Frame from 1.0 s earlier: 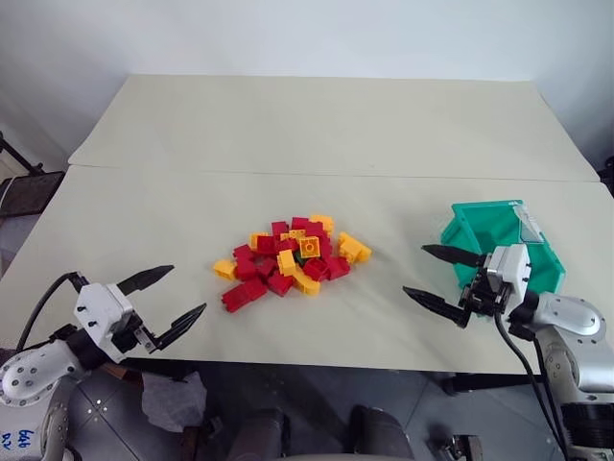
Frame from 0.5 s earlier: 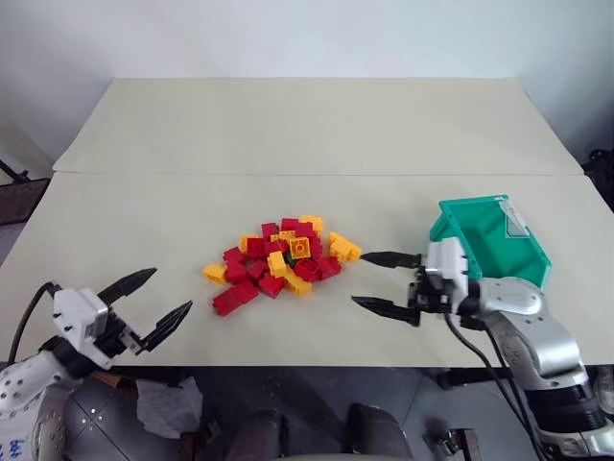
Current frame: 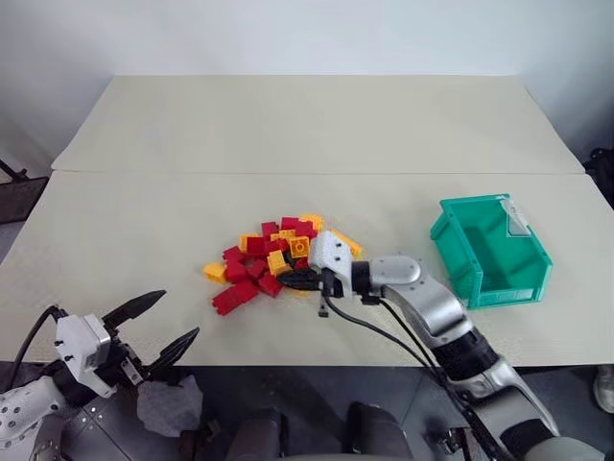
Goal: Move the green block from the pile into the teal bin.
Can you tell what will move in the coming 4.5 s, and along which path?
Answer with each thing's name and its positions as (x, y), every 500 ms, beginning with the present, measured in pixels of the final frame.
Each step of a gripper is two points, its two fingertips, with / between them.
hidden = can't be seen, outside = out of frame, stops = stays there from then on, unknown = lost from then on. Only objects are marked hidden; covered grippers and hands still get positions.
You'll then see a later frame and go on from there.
green block: (289, 257) (286, 256) (285, 255) (286, 255) (284, 255) (283, 252) (284, 246) (339, 212) (492, 219) (490, 254)
small red block: (277, 247) (226, 198) (202, 193) (200, 195) (196, 198) (196, 198) (197, 197) (204, 196) stops
small red block: (304, 230) (311, 193) (306, 184) (306, 184) (304, 184) (304, 184) (305, 184) (311, 184) stops
square yellow block: (299, 248) (303, 211) hidden hidden hidden hidden (332, 210) stops
left gripper: (166, 291)/(200, 327) (197, 277)/(228, 317) (202, 275)/(233, 315) (197, 275)/(229, 314) (193, 275)/(225, 314) (194, 275)/(228, 313) (197, 274)/(230, 311) (217, 267)/(246, 306) (251, 252)/(272, 297) (234, 247)/(257, 289)
right gripper: (278, 275)/(276, 279) (295, 231)/(295, 234) (294, 228)/(295, 238) (291, 231)/(294, 254) (288, 225)/(292, 268) (282, 234)/(283, 265) (286, 233)/(285, 257) (346, 199)/(344, 222) (506, 204)/(490, 225) (512, 196)/(486, 233)

